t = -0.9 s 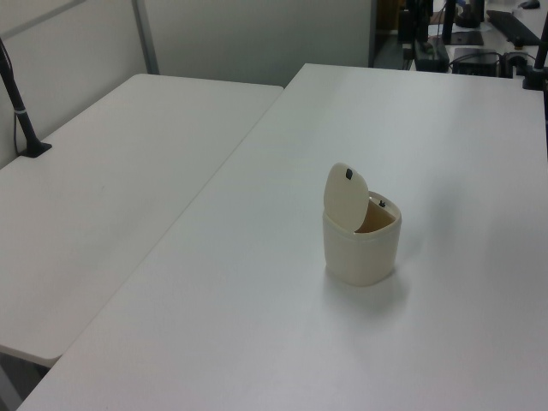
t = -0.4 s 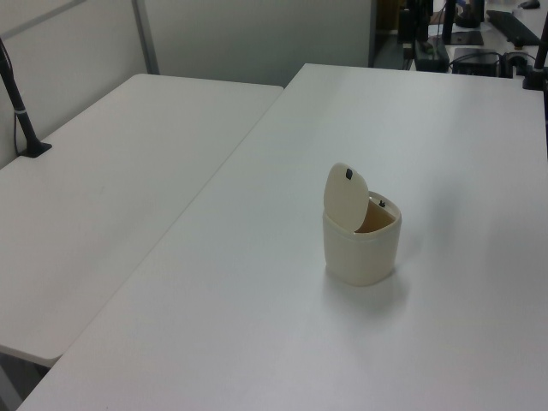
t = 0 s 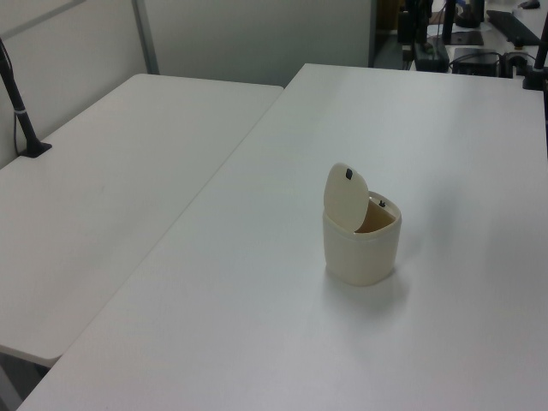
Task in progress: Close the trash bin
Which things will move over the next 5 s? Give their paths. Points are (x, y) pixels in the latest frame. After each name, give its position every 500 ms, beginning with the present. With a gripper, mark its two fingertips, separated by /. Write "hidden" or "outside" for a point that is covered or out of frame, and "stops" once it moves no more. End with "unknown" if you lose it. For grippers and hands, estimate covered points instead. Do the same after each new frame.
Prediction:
cream trash bin lid: (346, 198) (346, 198) (346, 198) (346, 198) (346, 198) (346, 198) (348, 199) (356, 205) (361, 212) stops
gripper: (422, 44)/(409, 61) (407, 58)/(401, 72) (389, 89)/(391, 90) (371, 128)/(371, 128) (353, 139)/(353, 139) (326, 172)/(326, 172) (338, 183)/(338, 183) (368, 189)/(368, 190) (372, 204)/(372, 204) (371, 204)/(371, 204) (379, 153)/(380, 153)

